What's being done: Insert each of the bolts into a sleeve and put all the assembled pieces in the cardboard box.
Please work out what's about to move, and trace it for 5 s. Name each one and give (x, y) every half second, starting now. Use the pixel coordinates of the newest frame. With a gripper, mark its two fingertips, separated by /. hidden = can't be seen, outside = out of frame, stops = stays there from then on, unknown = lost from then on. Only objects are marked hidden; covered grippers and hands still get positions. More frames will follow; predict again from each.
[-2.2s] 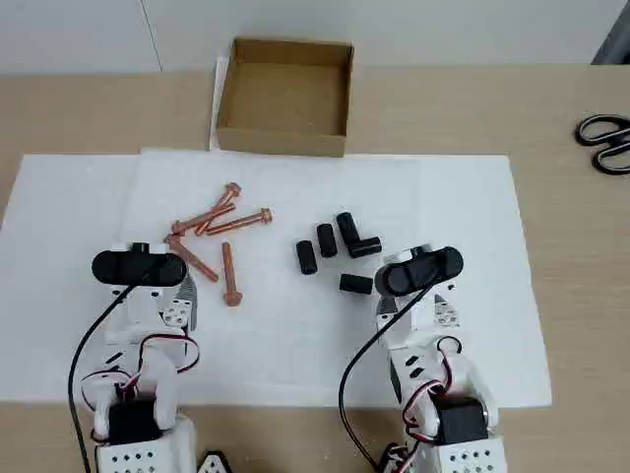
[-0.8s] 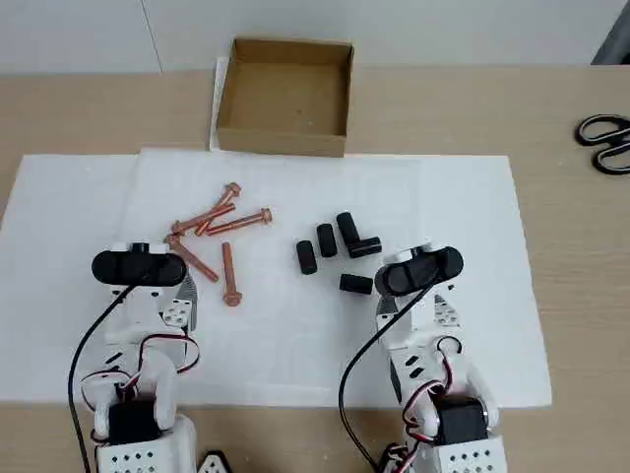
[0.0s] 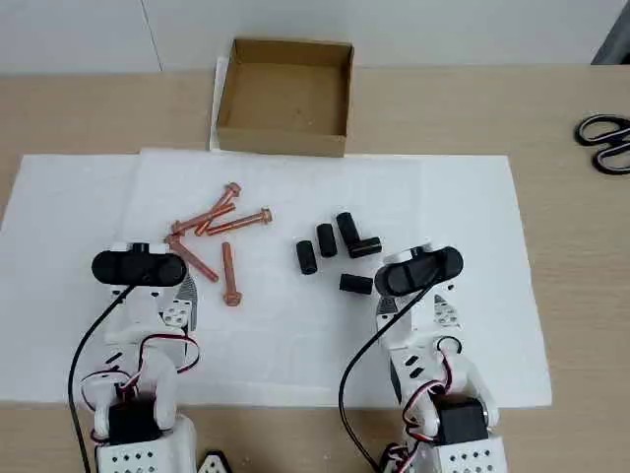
left gripper: (175, 268)/(184, 268) (183, 270)/(192, 270) (182, 270)/(191, 270) (141, 262)/(155, 262) (105, 246)/(137, 245) (77, 247)/(107, 241) (59, 250)/(86, 242) (54, 256)/(80, 246) stops
right gripper: (385, 287)/(394, 284) (385, 287)/(394, 284) (397, 285)/(407, 282) (428, 268)/(439, 265) (434, 244)/(449, 238) (382, 253)/(400, 237) (350, 269)/(368, 245) (347, 291)/(361, 263) (350, 294)/(361, 267) (352, 298)/(360, 275) (354, 302)/(359, 283)

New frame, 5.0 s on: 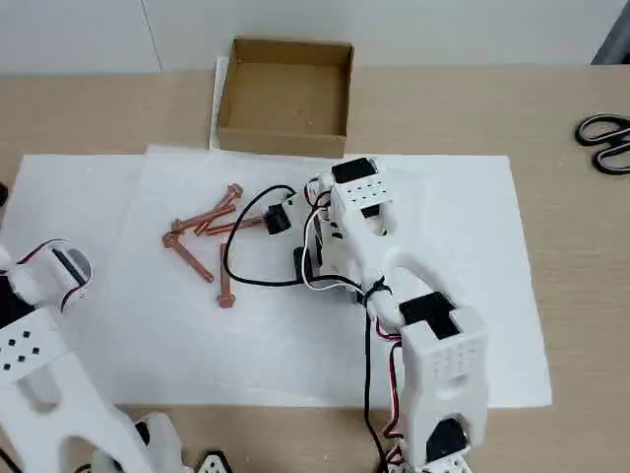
black sleeve: (357, 294) hidden hidden hidden hidden hidden hidden (395, 209) hidden (367, 254) (353, 264)
copper bolt: (187, 256) (187, 256) (187, 256) (188, 255) (188, 252) (186, 244) (188, 219) (191, 186) (208, 169) (276, 166) (335, 189)
left gripper: (54, 256)/(80, 246) (90, 257)/(121, 249) (134, 254)/(168, 245) (160, 254)/(193, 244) (176, 253)/(203, 243) (178, 241)/(194, 236) (181, 212)/(194, 210) (184, 178)/(199, 177) (201, 166)/(220, 165) (269, 160)/(289, 161) (328, 183)/(348, 187)
right gripper: (354, 303)/(359, 284) (359, 250)/(372, 237) (363, 230)/(378, 219) (363, 230)/(379, 219) (363, 230)/(379, 219) (363, 230)/(379, 219) (373, 225)/(390, 214) (389, 223)/(407, 212) (388, 259)/(408, 251) (360, 261)/(378, 254) (346, 271)/(364, 263)

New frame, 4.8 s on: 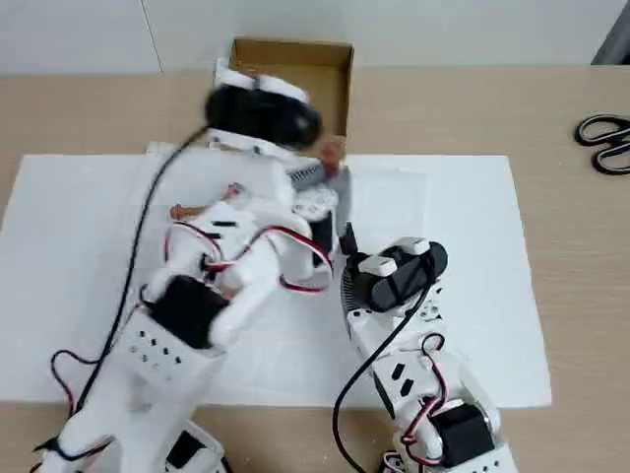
black sleeve: (351, 258) (355, 270) (348, 278) (348, 277) (347, 277) (345, 276) (345, 275) (348, 273) (355, 262) (357, 211) (341, 147)
copper bolt: (330, 171) (342, 210) (340, 214) (341, 218) (341, 226) (339, 251) (342, 262) (347, 268) (353, 267) hidden (341, 142)
left gripper: (323, 165)/(344, 169) (334, 205)/(353, 209) (332, 209)/(351, 213) (333, 214)/(352, 218) (333, 222)/(353, 226) (329, 246)/(351, 252) (302, 251)/(339, 263) (216, 255)/(275, 260) (125, 267)/(184, 251) (126, 276)/(183, 259) (126, 276)/(183, 259)
right gripper: (345, 266)/(363, 259) (346, 277)/(365, 267) (339, 285)/(356, 275) (339, 284)/(357, 274) (338, 283)/(357, 273) (337, 281)/(355, 272) (336, 279)/(355, 271) (338, 277)/(358, 269) (345, 266)/(365, 259) (347, 216)/(367, 208) (332, 154)/(350, 147)

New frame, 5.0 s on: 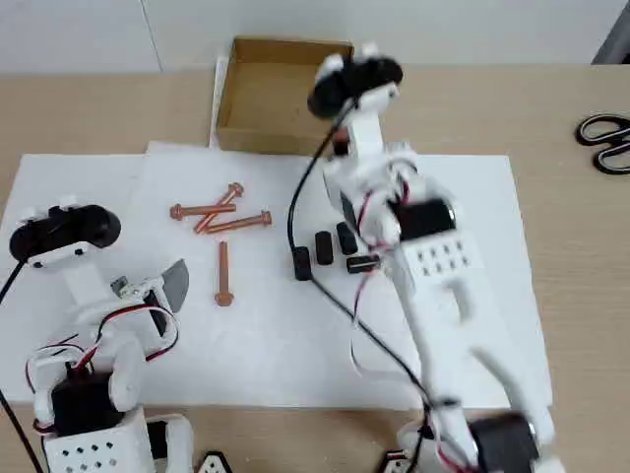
black sleeve: (342, 150) (326, 113) (314, 92) (312, 105) hidden (316, 125) stops
copper bolt: (342, 145) (326, 109) (313, 88) (310, 102) (309, 110) (312, 115) stops
left gripper: (126, 276)/(183, 259) (126, 276)/(183, 259) (126, 276)/(183, 259) (126, 276)/(183, 259) (126, 276)/(183, 259) (126, 276)/(183, 259) (126, 276)/(183, 259) (126, 276)/(183, 259) (125, 279)/(183, 265) (114, 282)/(174, 270) (101, 285)/(162, 274)
right gripper: (333, 157)/(351, 150) (318, 120)/(336, 114) (306, 98)/(324, 92) (303, 110)/(321, 104) (301, 115)/(326, 106) (309, 97)/(340, 87) (323, 103)/(356, 94) (330, 111)/(367, 103) (299, 192)/(331, 179) (284, 240)/(314, 225) (280, 266)/(310, 251)

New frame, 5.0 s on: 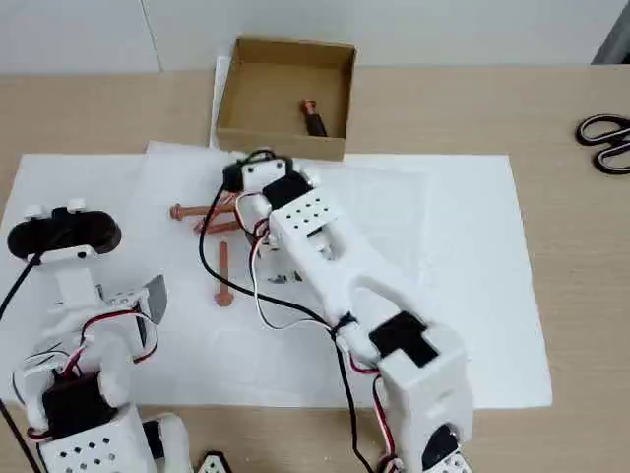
black sleeve: (302, 263) (302, 263) (302, 263) (301, 264) (299, 264) (296, 262) hidden (354, 245) (354, 245) (354, 245) (379, 227)
copper bolt: (224, 276) (224, 276) (224, 276) (224, 276) (224, 276) (222, 275) (222, 275) (222, 275) (215, 272) (208, 269) (201, 258)
left gripper: (100, 285)/(161, 274) (100, 285)/(161, 274) (100, 285)/(161, 274) (100, 285)/(161, 274) (101, 286)/(162, 275) (102, 288)/(163, 278) (106, 249)/(165, 245) (181, 268)/(223, 269) (187, 267)/(219, 270) (193, 266)/(214, 271) (194, 256)/(207, 264)
right gripper: (280, 268)/(310, 252) (282, 271)/(312, 255) (285, 273)/(314, 257) (287, 272)/(311, 259) (289, 271)/(308, 260) (286, 267)/(305, 257) (333, 219)/(352, 211) (345, 247)/(364, 239) (345, 247)/(364, 239) (345, 247)/(364, 239) (369, 230)/(389, 222)

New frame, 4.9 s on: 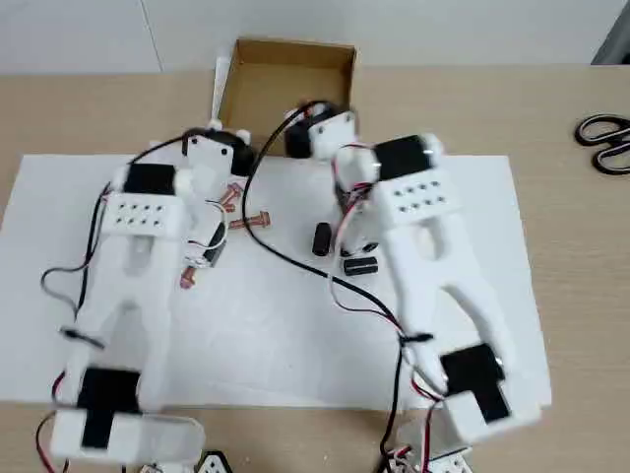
black sleeve: (363, 237) (442, 185) stops
copper bolt: (199, 258) (210, 258) (219, 258) (222, 258) (222, 258) (222, 258) (223, 256) (225, 250) (225, 255) (225, 276) (214, 281)
left gripper: (192, 257)/(207, 263) (204, 253)/(209, 269) (204, 251)/(207, 273) (195, 235)/(207, 259) (192, 231)/(228, 236) (189, 257)/(217, 240) (189, 275)/(210, 241) (192, 279)/(210, 238) (194, 276)/(210, 242) (200, 275)/(213, 259) (197, 268)/(211, 262)
right gripper: (353, 239)/(373, 232) (431, 190)/(454, 185) stops

